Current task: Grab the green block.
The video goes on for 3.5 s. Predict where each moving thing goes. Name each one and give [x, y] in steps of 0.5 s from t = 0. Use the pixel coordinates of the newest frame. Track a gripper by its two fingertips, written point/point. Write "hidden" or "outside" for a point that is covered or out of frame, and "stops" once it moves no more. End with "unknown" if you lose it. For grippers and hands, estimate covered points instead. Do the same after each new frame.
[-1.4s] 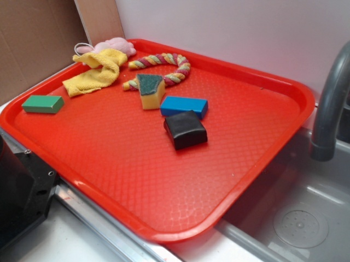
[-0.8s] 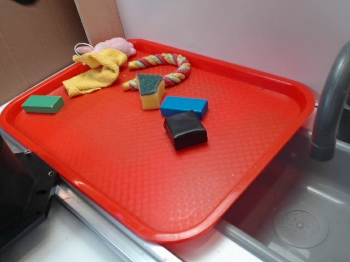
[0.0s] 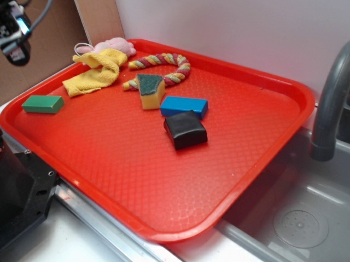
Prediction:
green block: [43, 104] [43, 104] [43, 104] [44, 104] [46, 102] [48, 101] [36, 74] [50, 42]
black robot gripper: [20, 64]/[27, 43] [24, 89]/[33, 67] [28, 114]/[39, 91] [29, 114]/[41, 91] [36, 116]/[49, 93] [43, 118]/[54, 96] [39, 83]/[39, 69] [57, 56]/[52, 41]

